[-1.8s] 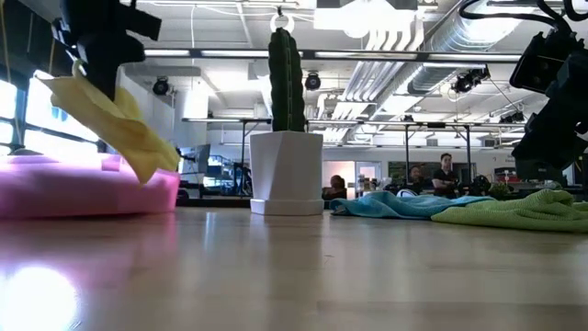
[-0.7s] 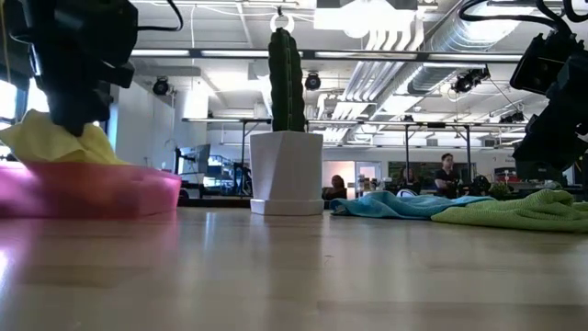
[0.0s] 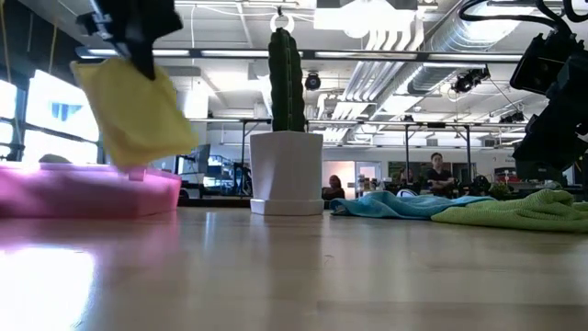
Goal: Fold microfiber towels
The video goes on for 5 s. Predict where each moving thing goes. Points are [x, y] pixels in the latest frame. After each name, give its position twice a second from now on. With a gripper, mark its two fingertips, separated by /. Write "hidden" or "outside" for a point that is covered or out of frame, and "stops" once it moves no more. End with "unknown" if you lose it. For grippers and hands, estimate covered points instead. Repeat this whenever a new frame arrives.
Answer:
yellow microfiber towel: [136, 115] [132, 132] [129, 150] [122, 153] [118, 158] [116, 163] [110, 167] stops
robot's left gripper: [149, 73]/[149, 73] [165, 93]/[165, 93] [112, 111]/[112, 111] [90, 122]/[90, 123] [98, 129]/[98, 129] [83, 138]/[83, 139] [82, 119]/[86, 129] [115, 128]/[124, 135] [71, 152]/[74, 162] [137, 121]/[146, 124] [259, 47]/[266, 33]

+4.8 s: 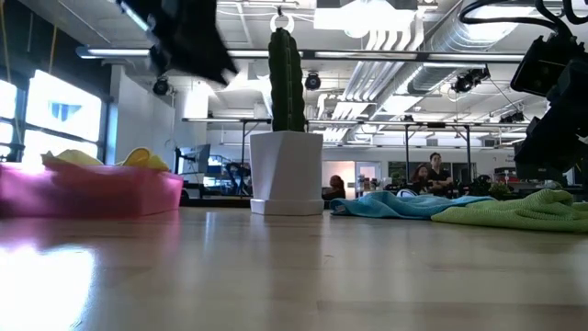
green microfiber towel: [531, 213] [531, 213] [531, 213] [531, 213] [531, 213] [531, 213] [531, 213] [519, 214] [504, 215] stops
robot's left gripper: [225, 79]/[234, 69] [304, 25]/[312, 7] [322, 46]/[332, 26] [320, 29]/[327, 2] [319, 28]/[327, 1] [320, 31]/[328, 4] [322, 39]/[331, 15] [322, 41]/[332, 17] [322, 31]/[329, 3] [312, 14]/outside [312, 13]/outside
robot's right gripper: [534, 136]/[518, 160] [534, 136]/[518, 160] [534, 136]/[518, 160] [458, 116]/[464, 136] [445, 122]/[455, 135] [446, 138]/[447, 149] [487, 194]/[484, 206] [531, 194]/[530, 197] [470, 185]/[463, 197] [479, 197]/[470, 207] [532, 224]/[518, 228]

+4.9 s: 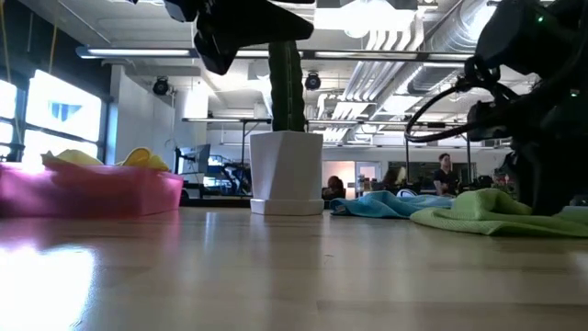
green microfiber towel: [505, 216] [483, 212] [483, 212] [483, 212] [483, 212] [450, 212] [394, 211] [369, 210] [367, 209] [364, 209] [345, 180]
robot's left gripper: [312, 14]/outside [310, 18]/outside [305, 25]/outside [304, 26]/outside [302, 25]/outside [299, 31]/[300, 0] [298, 30]/outside [296, 36]/[297, 3] [294, 38]/[296, 6] stops
robot's right gripper: [544, 230]/[530, 232] [398, 157]/[395, 168] [513, 205]/[497, 203] [453, 171]/[443, 183] [483, 180]/[474, 179] [523, 229]/[511, 232] [359, 197]/[363, 202] [453, 185]/[428, 187] [461, 225]/[428, 214] [415, 195]/[413, 194] [333, 65]/[333, 65]

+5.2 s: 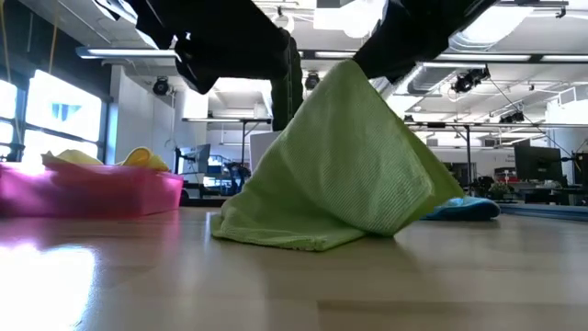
green microfiber towel: [337, 168] [343, 170] [341, 165] [341, 165] [340, 164] [341, 165] [331, 170] [334, 164] [337, 157] [337, 142] [336, 121]
robot's left gripper: [285, 56]/[285, 30] [292, 78]/[297, 81] [336, 83]/[338, 80] [345, 71]/[346, 66] [343, 74]/[343, 74] [341, 77]/[341, 77] [340, 87]/[340, 87] [338, 94]/[338, 94] [338, 93]/[338, 93] outside outside
robot's right gripper: [341, 77]/[341, 77] [346, 80]/[346, 80] [341, 72]/[341, 72] [341, 70]/[341, 70] [345, 57]/[339, 64] [374, 59]/[373, 88] [351, 115]/[362, 137] [369, 148]/[382, 165] [403, 167]/[404, 168] [419, 44]/[420, 44] outside

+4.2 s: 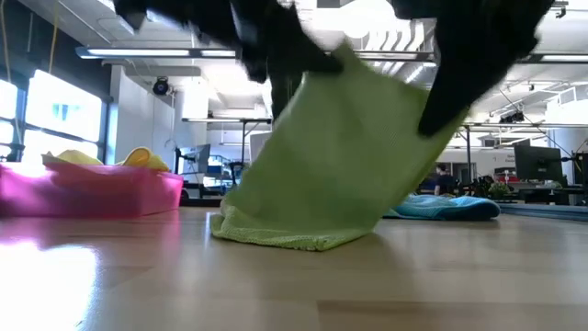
green microfiber towel: [338, 154] [337, 133] [335, 112] [335, 104] [336, 146] [338, 188] [320, 196] [301, 203] [290, 208] [283, 206] [276, 207]
robot's left gripper: [341, 61]/[341, 61] outside outside [310, 12]/[310, 12] [336, 41]/[336, 41] [302, 96]/[302, 96] [249, 159]/[249, 159] [257, 164]/[257, 164] [252, 164]/[252, 164] [257, 160]/[257, 160] [262, 168]/[262, 168]
robot's right gripper: [420, 139]/[420, 139] outside outside [369, 28]/[369, 28] [429, 112]/[429, 112] [409, 168]/[409, 168] [346, 175]/[346, 175] [349, 221]/[349, 221] [344, 207]/[337, 203] [349, 178]/[343, 172] [339, 178]/[341, 176]

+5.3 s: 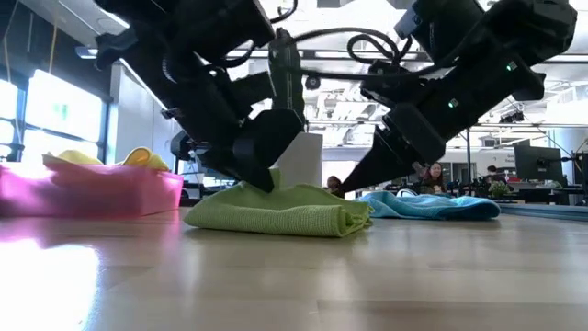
green microfiber towel: [278, 211] [278, 211] [278, 211] [278, 212] [313, 216] [352, 218] [379, 219] [395, 219] stops
robot's left gripper: [263, 181]/[268, 182] [281, 135]/[297, 137] [229, 146]/[207, 155] [242, 176]/[234, 192] [221, 171]/[229, 173] [258, 168]/[278, 158] [286, 183]/[309, 172] [301, 172]/[325, 156] [307, 166]/[330, 149] stops
robot's right gripper: [341, 189]/[344, 188] [345, 191]/[345, 193] [350, 189]/[346, 189] [325, 188]/[328, 195] [365, 239]/[359, 237] [463, 186]/[437, 187] [438, 144]/[424, 144] [458, 72]/[443, 80] [469, 48]/[457, 61] [471, 65]/[460, 81] [471, 66]/[460, 83]

